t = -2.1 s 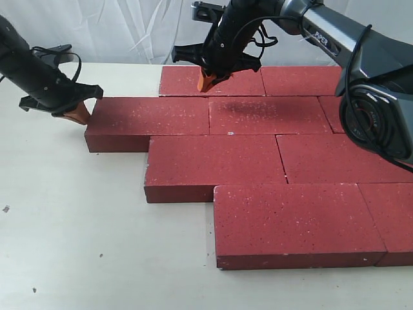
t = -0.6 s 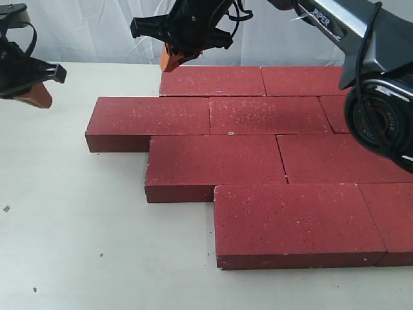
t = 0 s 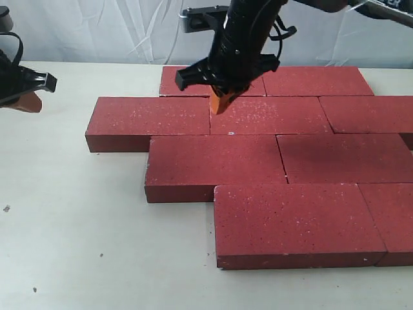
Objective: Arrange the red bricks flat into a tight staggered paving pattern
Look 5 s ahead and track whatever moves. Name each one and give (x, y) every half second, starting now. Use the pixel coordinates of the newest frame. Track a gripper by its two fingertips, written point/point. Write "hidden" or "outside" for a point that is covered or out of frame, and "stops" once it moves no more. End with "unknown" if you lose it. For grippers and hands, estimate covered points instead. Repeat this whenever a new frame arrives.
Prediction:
robot's left gripper: (39, 107)/(39, 107) (58, 109)/(59, 109) (76, 112)/(76, 112) (76, 111)/(76, 111) (76, 110)/(76, 110) (54, 69)/(54, 69) outside outside outside outside outside
robot's right gripper: (213, 112)/(213, 112) (304, 114)/(304, 114) (389, 113)/(389, 113) outside outside outside stops

